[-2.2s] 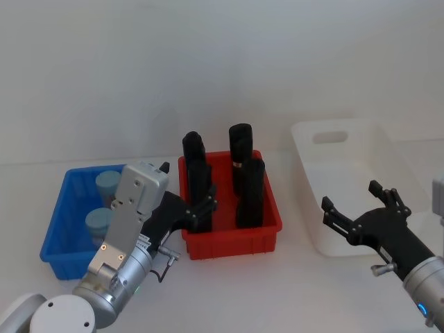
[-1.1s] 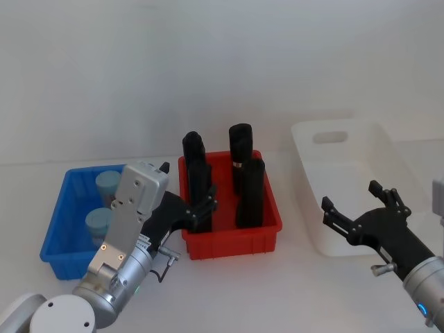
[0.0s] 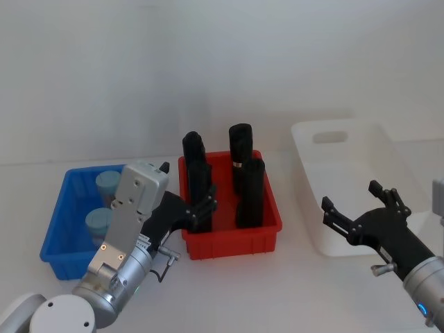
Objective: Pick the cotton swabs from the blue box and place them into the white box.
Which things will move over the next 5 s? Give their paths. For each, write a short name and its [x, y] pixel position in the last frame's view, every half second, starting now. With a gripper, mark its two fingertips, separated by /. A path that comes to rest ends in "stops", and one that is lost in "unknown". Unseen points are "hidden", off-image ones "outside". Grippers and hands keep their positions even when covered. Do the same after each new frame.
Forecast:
cotton swab jar with blue lid: [103, 228] [103, 228] hidden [103, 228] [103, 228] [103, 228] [104, 228] [106, 223] [124, 210] [145, 195] [166, 179]
robot's left gripper: [166, 168]/[211, 189] [151, 168]/[196, 187] [126, 178]/[169, 193] [100, 190]/[142, 201] [85, 201]/[126, 210] [80, 209]/[120, 218] [84, 212]/[113, 218] [88, 207]/[113, 212] [94, 184]/[119, 190] [111, 163]/[137, 172] [146, 149]/[170, 162]

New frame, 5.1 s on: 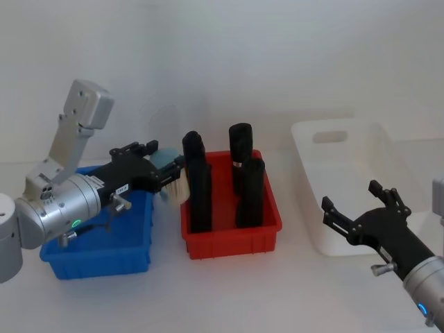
cotton swab jar with blue lid: [171, 176] [188, 177] [205, 178] [216, 178] [218, 178] [218, 178] [218, 178] [218, 178] [216, 178] [217, 176] [236, 172]
robot's left gripper: [155, 148]/[179, 162] [189, 147]/[211, 163] [202, 146]/[223, 163] [205, 146]/[226, 164] [206, 147]/[227, 164] [207, 146]/[228, 164] [207, 146]/[228, 163] [206, 146]/[228, 163] [206, 146]/[227, 163] [200, 142]/[233, 169] [200, 142]/[233, 169]
robot's right gripper: [325, 201]/[370, 185] [325, 201]/[370, 185] [320, 202]/[365, 185] [295, 208]/[336, 183] [258, 211]/[293, 177] [234, 207]/[267, 172] [218, 205]/[250, 171] [204, 204]/[233, 173] [203, 196]/[223, 175] [204, 193]/[224, 173] [218, 190]/[239, 170]

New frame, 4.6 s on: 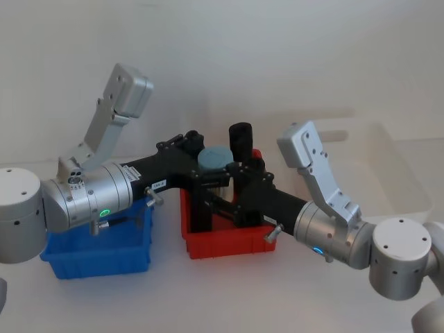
cotton swab jar with blue lid: [217, 176] [241, 171] [292, 162] [340, 163] [373, 186] [380, 218] [382, 216] [382, 214] [382, 212] stops
robot's left gripper: [200, 142]/[233, 169] [200, 142]/[233, 169] [200, 142]/[233, 169] [200, 142]/[233, 169] [200, 142]/[233, 169] [200, 142]/[233, 169] [200, 142]/[233, 169] [200, 142]/[233, 169] [194, 148]/[230, 174] [185, 155]/[224, 180] [175, 163]/[217, 186]
robot's right gripper: [205, 193]/[225, 172] [226, 188]/[247, 169] [277, 176]/[300, 160] [329, 169]/[355, 158] [356, 177]/[384, 169] [353, 178]/[394, 168] [354, 170]/[395, 159] [354, 168]/[395, 157] [346, 177]/[388, 164] [334, 190]/[378, 176] [325, 201]/[370, 185]

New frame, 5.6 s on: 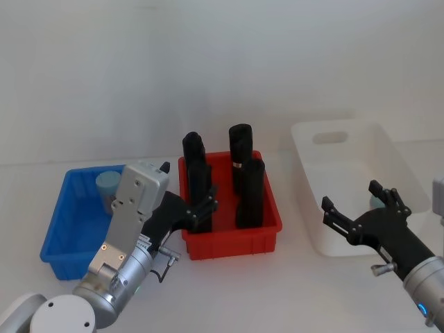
black bag roll: [251, 194] [251, 194] [251, 194] [251, 194] [251, 194] [251, 194] [251, 194] [247, 191] [250, 185] [266, 168] [299, 151]
robot's right gripper: [325, 201]/[370, 185] [325, 201]/[370, 185] [317, 197]/[360, 180] [293, 194]/[331, 175] [265, 195]/[299, 174] [247, 198]/[278, 177] [233, 201]/[262, 179] [230, 193]/[249, 178] [238, 181]/[252, 171] [253, 158]/[266, 150] [284, 129]/[299, 122]

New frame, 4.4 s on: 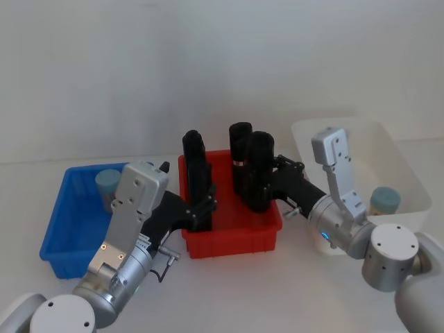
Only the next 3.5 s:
black bag roll: [259, 171] [293, 155] [326, 138] [348, 141] [355, 180] [357, 202] stops
robot's right gripper: [248, 165]/[261, 156] [276, 134]/[291, 127] [316, 120]/[333, 114] [341, 131]/[358, 126] [339, 144]/[366, 135] [332, 149]/[374, 136] stops

